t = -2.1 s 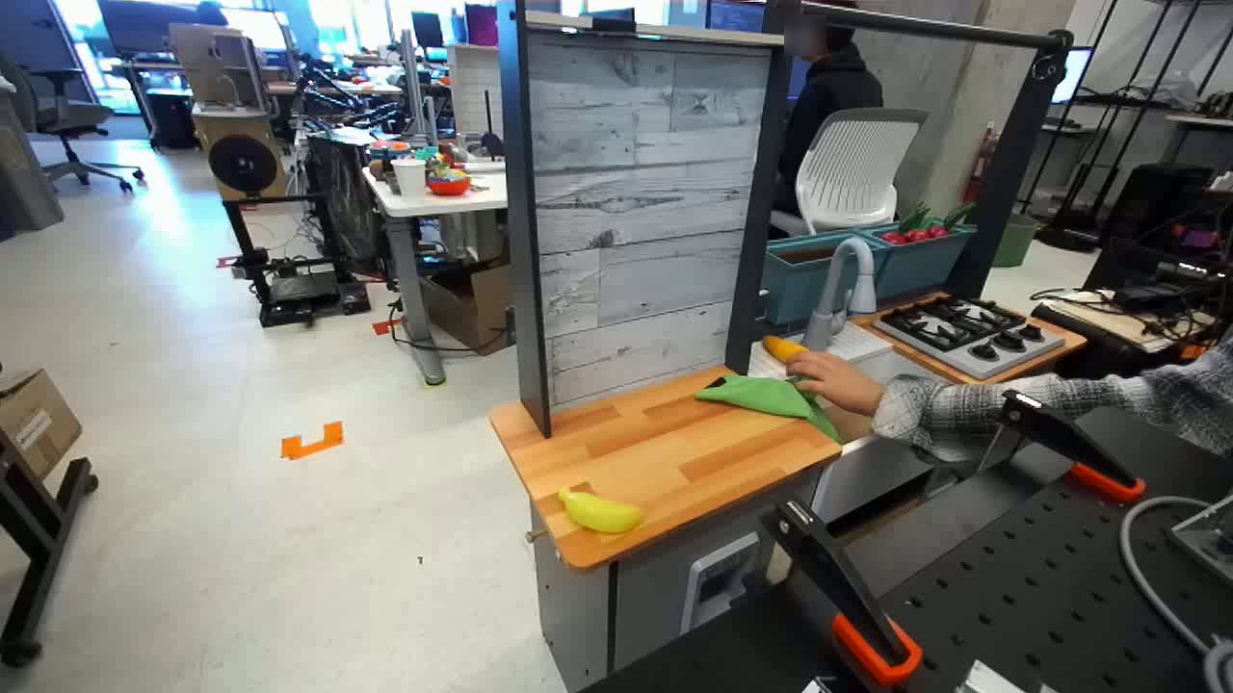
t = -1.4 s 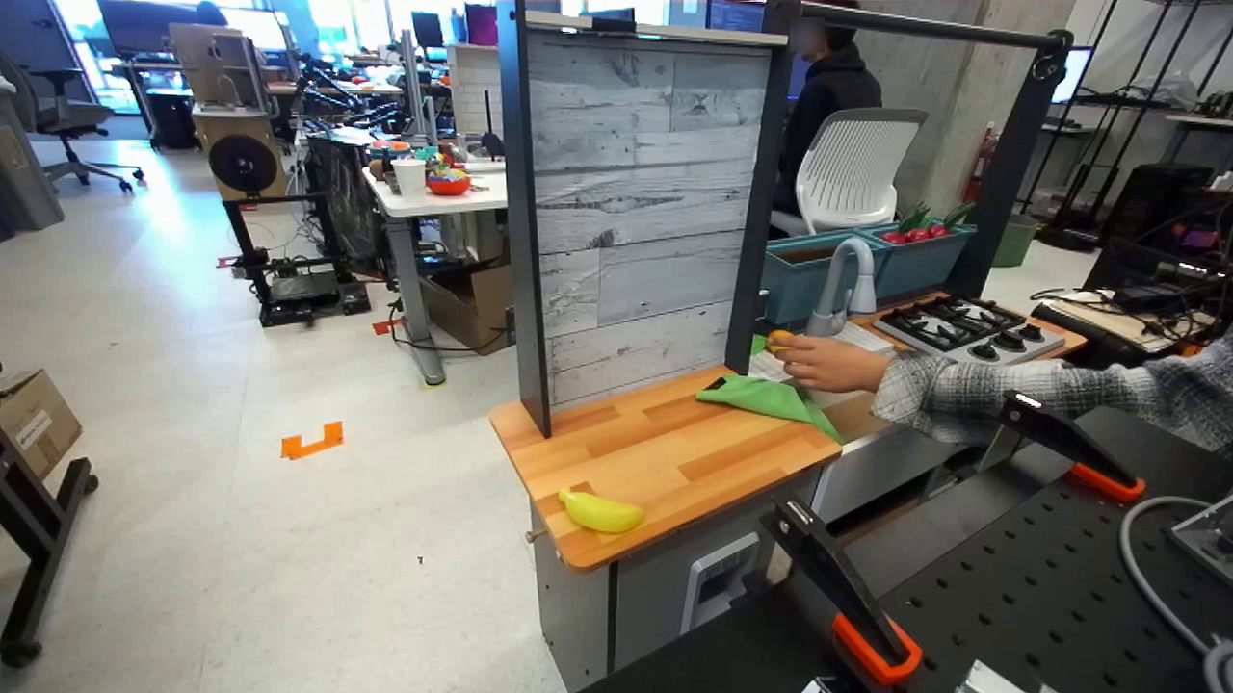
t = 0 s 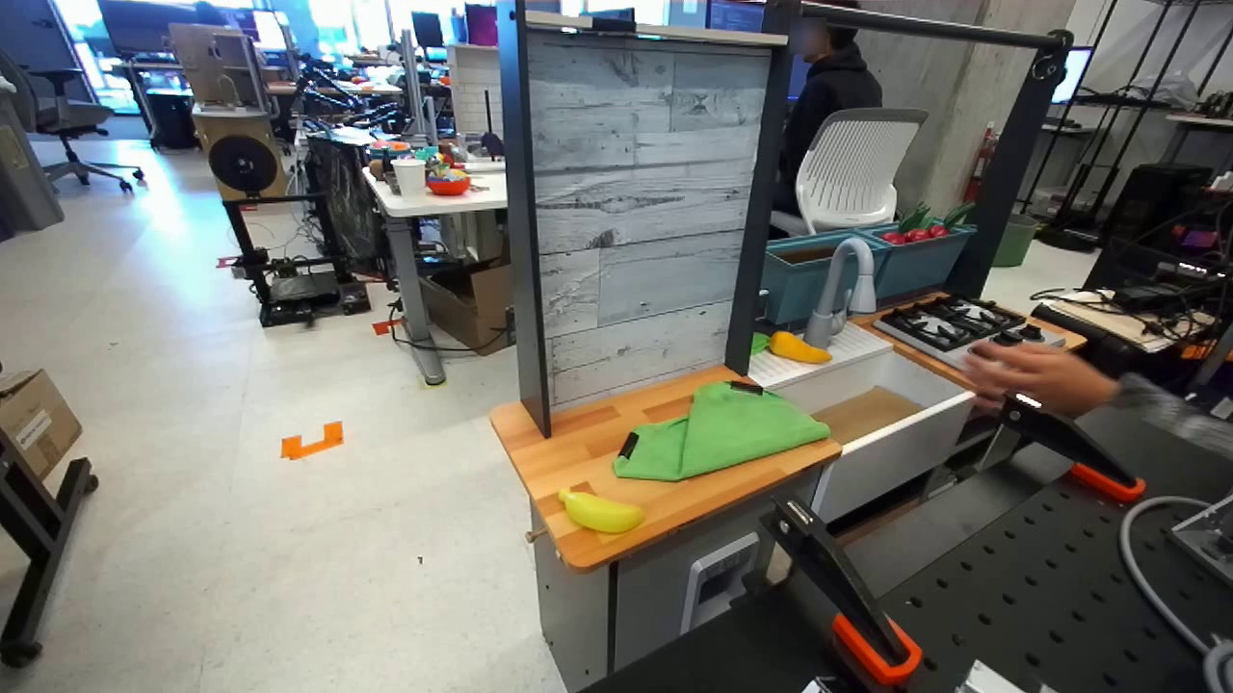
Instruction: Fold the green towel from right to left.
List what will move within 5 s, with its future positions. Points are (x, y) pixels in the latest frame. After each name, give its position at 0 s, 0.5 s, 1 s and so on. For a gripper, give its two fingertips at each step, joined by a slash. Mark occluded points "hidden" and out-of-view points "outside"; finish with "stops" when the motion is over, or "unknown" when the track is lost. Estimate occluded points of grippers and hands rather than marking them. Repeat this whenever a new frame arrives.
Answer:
gripper: outside outside outside outside outside outside (944, 71)/(839, 74) (888, 209)/(804, 207) (864, 238)/(785, 234) (852, 258)/(777, 257) (866, 315)/(796, 317)

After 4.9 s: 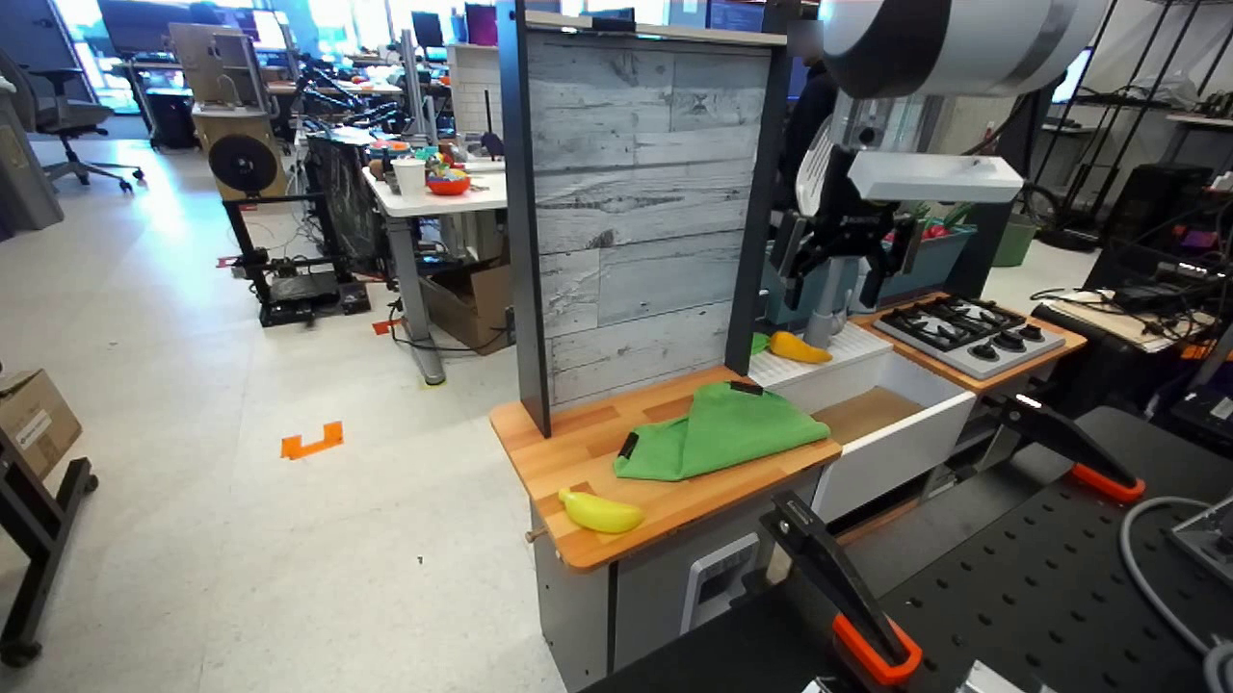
green towel: (717, 433) (717, 433) (717, 433) (717, 433) (717, 433) (727, 429) (724, 426) (719, 423) (702, 422) (677, 428) (665, 449)
gripper: (865, 305)/(794, 307) (850, 335)/(784, 340) (841, 370)/(780, 375) (838, 394)/(779, 399) (827, 403)/(770, 409) (802, 409)/(773, 412) (790, 406)/(785, 407) (774, 388)/(768, 389) (744, 371)/(739, 372) (680, 380)/(674, 382) (669, 429)/(664, 433)

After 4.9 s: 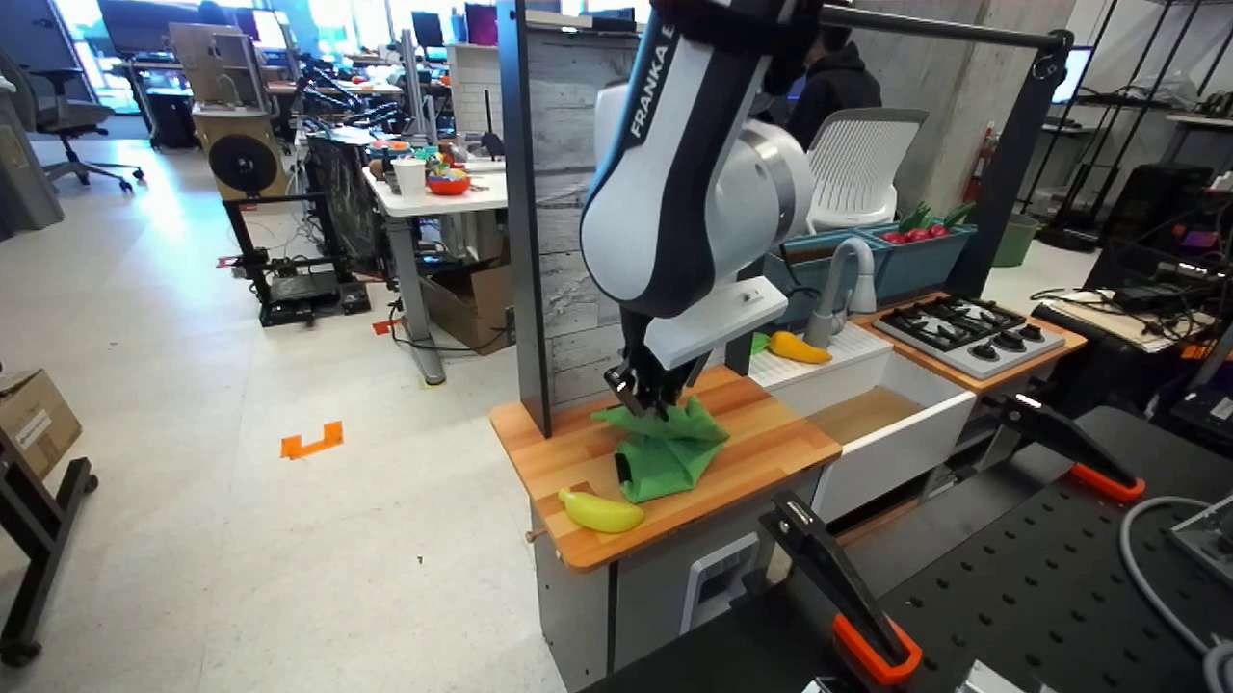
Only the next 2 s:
gripper: (669, 414)/(663, 417) (672, 461)/(667, 464) (689, 439)/(662, 460) (702, 412)/(654, 446) (688, 385)/(637, 416)

